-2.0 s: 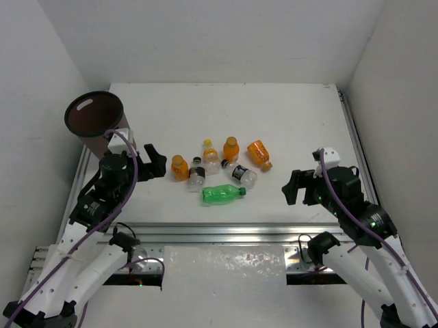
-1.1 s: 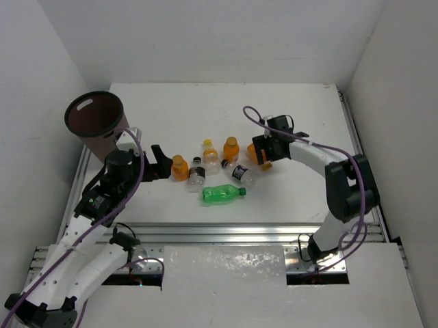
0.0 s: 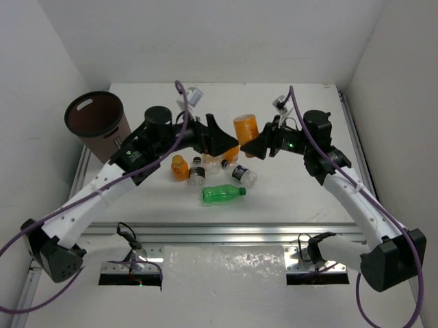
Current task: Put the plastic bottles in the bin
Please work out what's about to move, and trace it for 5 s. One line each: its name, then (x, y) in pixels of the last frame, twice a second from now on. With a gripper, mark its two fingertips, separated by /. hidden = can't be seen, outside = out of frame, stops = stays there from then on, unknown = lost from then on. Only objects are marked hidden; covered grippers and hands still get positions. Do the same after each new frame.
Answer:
orange juice bottle: (247, 135) (238, 143) (131, 87) (98, 111) hidden hidden hidden hidden hidden hidden hidden
orange juice bottle: (231, 150) (231, 150) (231, 150) (231, 150) (231, 150) (231, 150) (236, 147) (244, 132) (230, 146) (215, 129) (109, 102)
robot's left gripper: (221, 135)/(237, 141) (239, 134)/(247, 137) (117, 79)/(130, 68) (69, 102)/(85, 83) (94, 103)/(118, 87) (107, 145)/(131, 132) (121, 136)/(144, 126) (188, 122)/(206, 130) (222, 144)/(232, 160) (222, 133)/(233, 139) (86, 101)/(99, 90)
robot's right gripper: (242, 146)/(248, 141) (233, 161)/(236, 154) (241, 161)/(256, 150) (244, 172)/(260, 161) (235, 159)/(254, 152) (224, 141)/(235, 137) (231, 135)/(239, 132) (242, 123)/(248, 121) (230, 133)/(232, 132) (237, 132)/(245, 129) (254, 139)/(269, 139)

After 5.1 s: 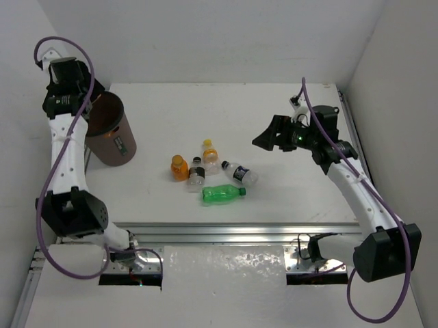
clear bottle with dark blue label: (242, 174) (242, 174) (250, 169) (261, 155) (234, 137) (185, 105) (120, 108) (98, 122) hidden hidden (106, 128)
green plastic bottle: (223, 193) (223, 193) (223, 193) (223, 193) (223, 193) (223, 193) (223, 193) (224, 193) (226, 191) (230, 178) (240, 152)
robot's left gripper: (85, 97)/(97, 87) (83, 108)/(104, 90) (108, 116)/(132, 103) (198, 126)/(218, 129) (238, 138)/(249, 146) (220, 112)/(230, 112) (79, 94)/(91, 82) (79, 109)/(101, 90) (99, 131)/(122, 117) (172, 133)/(193, 135) (228, 147)/(243, 156)
robot's right gripper: (254, 141)/(269, 141) (237, 164)/(255, 156) (246, 175)/(253, 171) (261, 150)/(268, 148) (247, 154)/(251, 149) (246, 158)/(257, 144) (246, 165)/(262, 157) (217, 188)/(229, 169) (224, 198)/(228, 188) (234, 181)/(241, 171) (241, 163)/(248, 156)

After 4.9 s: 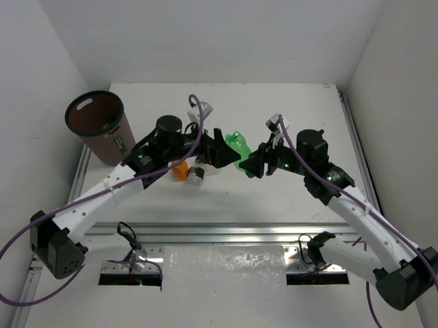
green plastic bottle: (240, 152) (237, 149) (105, 100) (109, 120) (109, 121) hidden (109, 121) (109, 121) hidden (109, 121) (109, 121)
clear bottle with yellow cap: (211, 157) (211, 157) (211, 157) (211, 157) (211, 157) (233, 158) (240, 156) (239, 154) (120, 96) (98, 107) hidden
robot's left gripper: (226, 148)/(241, 157) (237, 138)/(246, 142) (85, 93)/(97, 81) (69, 110)/(87, 88) (78, 130)/(99, 111) (143, 126)/(166, 118) (224, 141)/(240, 147) (243, 146)/(247, 148) (91, 85)/(99, 78) (76, 106)/(96, 88) (92, 109)/(119, 93)
robot's right gripper: (241, 163)/(248, 156) (235, 168)/(245, 155) (241, 164)/(259, 153) (232, 160)/(251, 154) (202, 150)/(220, 146) (228, 169)/(239, 166) (234, 162)/(240, 153) (232, 170)/(239, 154) (245, 161)/(264, 152) (242, 167)/(261, 159) (198, 172)/(220, 170)

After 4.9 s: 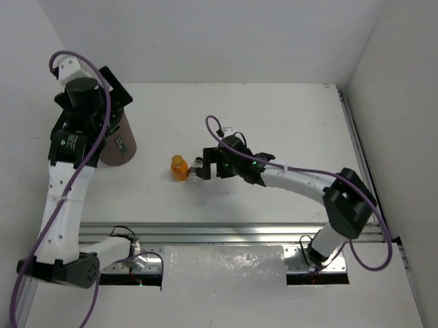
clear bottle with black label: (196, 175) (199, 174) (219, 169) (225, 154) (172, 108) (86, 96) (104, 112) stops
orange juice bottle: (179, 168) (179, 168) (179, 168) (179, 168) (179, 168) (179, 168) (179, 168) (179, 168) (179, 168) (178, 162) (98, 84)
robot's left gripper: (94, 104)/(120, 88) (104, 125)/(130, 113) (145, 129)/(168, 124) (220, 147)/(233, 153) (198, 114)/(207, 112) (70, 90)/(81, 79) (106, 97)/(132, 83) (169, 152)/(193, 150) (173, 161)/(193, 159) (174, 160)/(184, 159) (90, 85)/(101, 77)
robot's right gripper: (202, 172)/(223, 170) (191, 179)/(211, 178) (221, 178)/(232, 175) (223, 163)/(233, 155) (223, 167)/(242, 153) (231, 172)/(251, 159) (235, 172)/(255, 160) (239, 170)/(260, 159) stops

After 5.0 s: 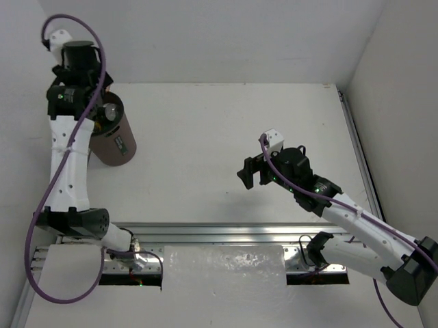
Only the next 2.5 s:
orange juice bottle: (98, 83) (94, 113) (97, 121) stops
robot's left gripper: (90, 85)/(101, 77) (82, 108)/(95, 101) (76, 111)/(101, 97) (90, 134)/(117, 122) (107, 164)/(133, 155) unknown
robot's right gripper: (239, 172)/(259, 161) (238, 173)/(258, 162) (237, 174)/(257, 163) (259, 162)/(284, 155) (295, 174)/(324, 170) unknown

